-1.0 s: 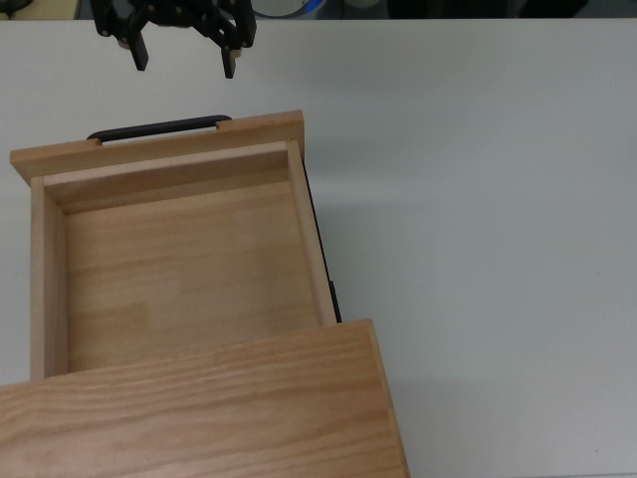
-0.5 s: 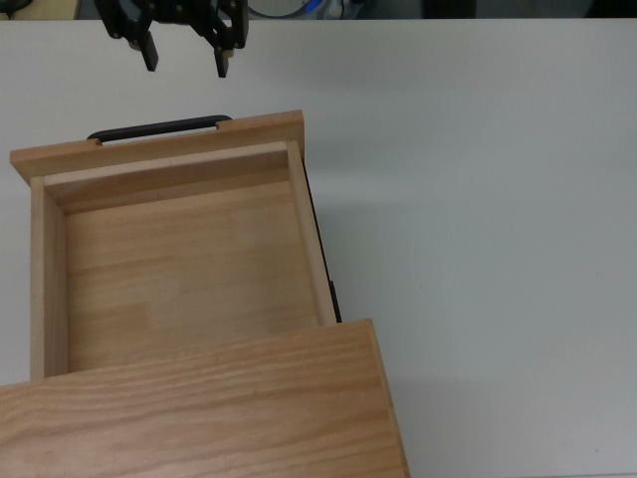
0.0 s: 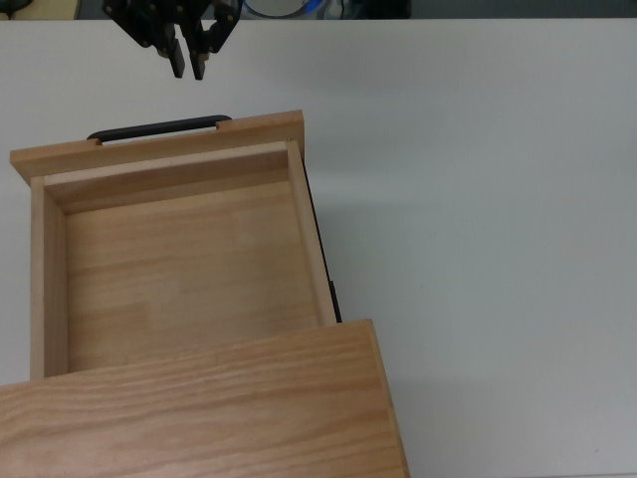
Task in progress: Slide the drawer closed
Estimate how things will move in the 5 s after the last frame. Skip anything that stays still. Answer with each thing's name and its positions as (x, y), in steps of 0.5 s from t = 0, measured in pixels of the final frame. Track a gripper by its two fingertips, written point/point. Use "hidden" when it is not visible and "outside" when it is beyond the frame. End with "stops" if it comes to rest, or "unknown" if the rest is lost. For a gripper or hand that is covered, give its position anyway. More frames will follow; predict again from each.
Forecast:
wooden drawer with black handle: (173, 249) (173, 249) (174, 260) (178, 298) (182, 341) (186, 385) (191, 432) (194, 460) stops
gripper: (180, 73)/(200, 75) (194, 90)/(194, 90) (196, 138)/(197, 138) (197, 182)/(198, 182) (196, 224)/(197, 224) (208, 267)/(209, 267) (211, 308)/(212, 308) (219, 322)/(220, 322) (211, 307)/(212, 307) (214, 200)/(214, 200) (196, 108)/(197, 108)

